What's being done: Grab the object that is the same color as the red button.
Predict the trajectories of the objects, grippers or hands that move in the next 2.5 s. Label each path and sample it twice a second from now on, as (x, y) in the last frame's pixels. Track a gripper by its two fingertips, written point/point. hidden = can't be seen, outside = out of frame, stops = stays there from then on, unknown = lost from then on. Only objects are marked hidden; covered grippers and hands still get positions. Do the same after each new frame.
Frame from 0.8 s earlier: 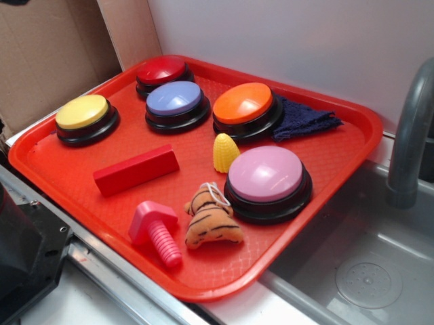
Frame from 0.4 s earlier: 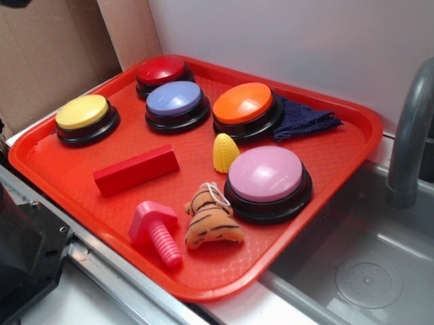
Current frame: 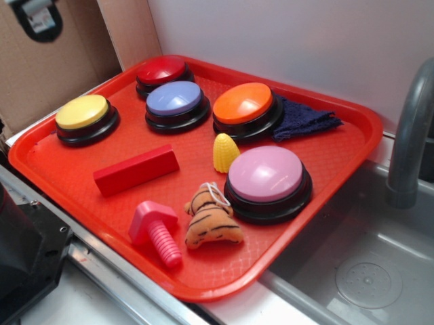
red rectangular block: (136, 171) (136, 171) (136, 171) (136, 171) (133, 157) (124, 124)
robot's right gripper: (41, 15)/(57, 33) (101, 68)/(100, 99) (124, 124)/(127, 158) (141, 163)/(148, 194) (143, 172)/(149, 192) (133, 139)/(141, 152)

